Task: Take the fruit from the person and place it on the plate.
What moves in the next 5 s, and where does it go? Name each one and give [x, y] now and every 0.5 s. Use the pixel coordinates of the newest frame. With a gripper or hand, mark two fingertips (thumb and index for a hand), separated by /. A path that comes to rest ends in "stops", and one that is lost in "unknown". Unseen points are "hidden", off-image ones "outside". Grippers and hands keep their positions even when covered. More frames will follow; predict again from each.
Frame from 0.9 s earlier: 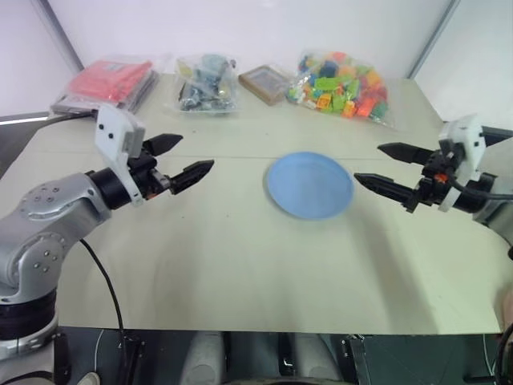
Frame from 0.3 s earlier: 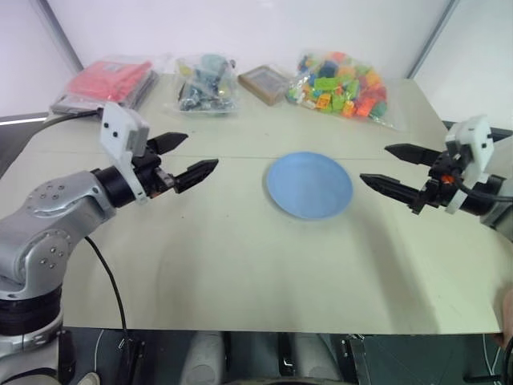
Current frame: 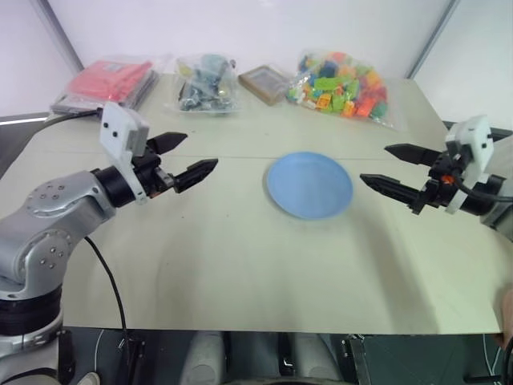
red and yellow fruit: hidden [453, 222] hidden [346, 26] [317, 30] [325, 34] [320, 31] [320, 32] [320, 32] [320, 57] [310, 152]
left gripper: [188, 135]/[218, 160] [188, 135]/[219, 160] [190, 133]/[220, 160] [192, 132]/[221, 158] [192, 123]/[224, 148] [199, 107]/[233, 135] [199, 106]/[234, 133] [199, 105]/[234, 133] [199, 105]/[235, 134] [195, 103]/[230, 132] [193, 125]/[225, 149]
right gripper: [384, 148]/[359, 176] [384, 150]/[360, 177] [384, 151]/[360, 177] [385, 151]/[361, 177] [383, 127]/[356, 150] [337, 18]/[341, 58] [332, 18]/[331, 67] [325, 10]/[323, 65] [319, 8]/[322, 59] [312, 44]/[320, 71] [314, 143]/[299, 160]
hand on the left: outside [459, 207]/[439, 193] [454, 211]/[435, 189] [371, 39]/[313, 39] [343, 40]/[285, 47] [354, 42]/[295, 56] [349, 40]/[288, 55] [349, 39]/[286, 55] [350, 37]/[284, 54] [397, 72]/[364, 68] [455, 159]/[414, 135]
hand on the right: outside [438, 227]/[422, 217] [450, 219]/[443, 203] [494, 271]/[474, 286] [487, 269]/[469, 283] [491, 271]/[472, 285] [485, 266]/[467, 279] stops

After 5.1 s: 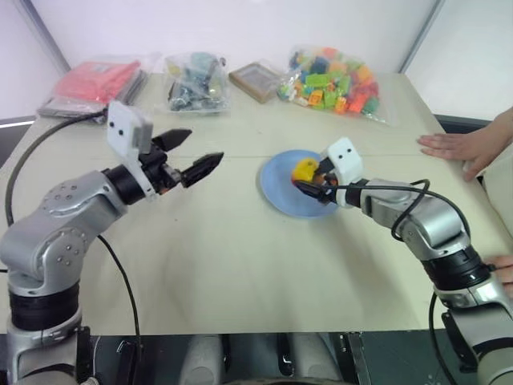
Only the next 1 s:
red and yellow fruit: [307, 174] [303, 177] [327, 182]
left gripper: [192, 131]/[224, 153] [192, 159]/[220, 183] [194, 164]/[221, 190]
right gripper: [314, 166]/[293, 182] [314, 164]/[289, 186] [344, 156]/[321, 186]

